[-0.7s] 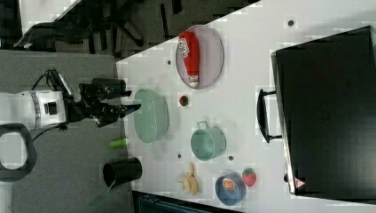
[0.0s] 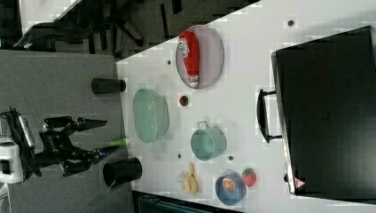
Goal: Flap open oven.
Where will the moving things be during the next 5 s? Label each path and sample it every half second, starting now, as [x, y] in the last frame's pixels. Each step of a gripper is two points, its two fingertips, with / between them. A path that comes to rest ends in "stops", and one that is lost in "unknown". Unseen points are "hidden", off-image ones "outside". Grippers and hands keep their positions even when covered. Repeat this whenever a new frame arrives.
oven door with black handle: [276, 115] [276, 115] [276, 115] [276, 115] [276, 115] [276, 115] [276, 115] [275, 115] [273, 115] [269, 114] [264, 114]
black robot gripper: [107, 123]/[119, 147] [134, 126]/[144, 143] [161, 130]/[168, 140] [189, 132]/[194, 136] [226, 127]/[232, 129] [263, 121]/[270, 121] [270, 119]/[276, 118] [271, 118]/[275, 117] [268, 117]/[271, 117] [258, 115]/[261, 114] [247, 113]/[249, 111]

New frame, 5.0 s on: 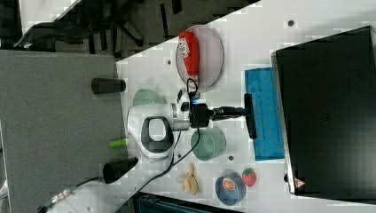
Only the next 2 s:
black robot gripper: [247, 112]/[250, 111] [243, 115]/[246, 114] [239, 118]/[242, 117] [213, 112]/[217, 113] [185, 104]/[189, 107]

